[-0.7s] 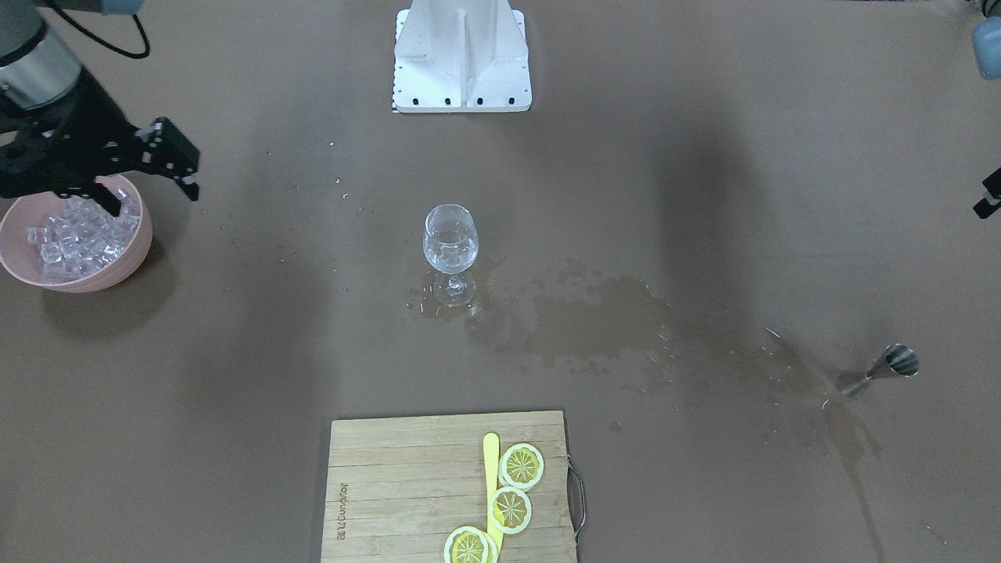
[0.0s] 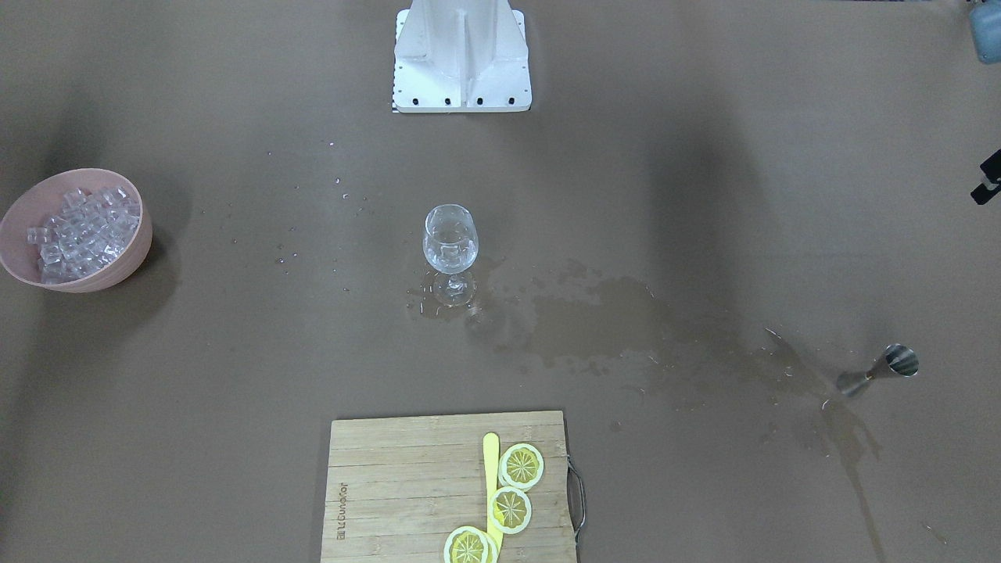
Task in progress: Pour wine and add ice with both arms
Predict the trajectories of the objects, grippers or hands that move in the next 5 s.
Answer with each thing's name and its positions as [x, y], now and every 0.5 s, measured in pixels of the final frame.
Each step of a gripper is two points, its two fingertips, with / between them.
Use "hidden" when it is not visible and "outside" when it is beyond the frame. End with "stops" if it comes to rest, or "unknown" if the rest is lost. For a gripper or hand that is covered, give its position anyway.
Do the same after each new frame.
robot's left gripper: outside/[977, 204] outside/[977, 184] outside/[989, 170] outside/[987, 162] outside/[992, 161] outside/[989, 164] outside/[992, 170] stops

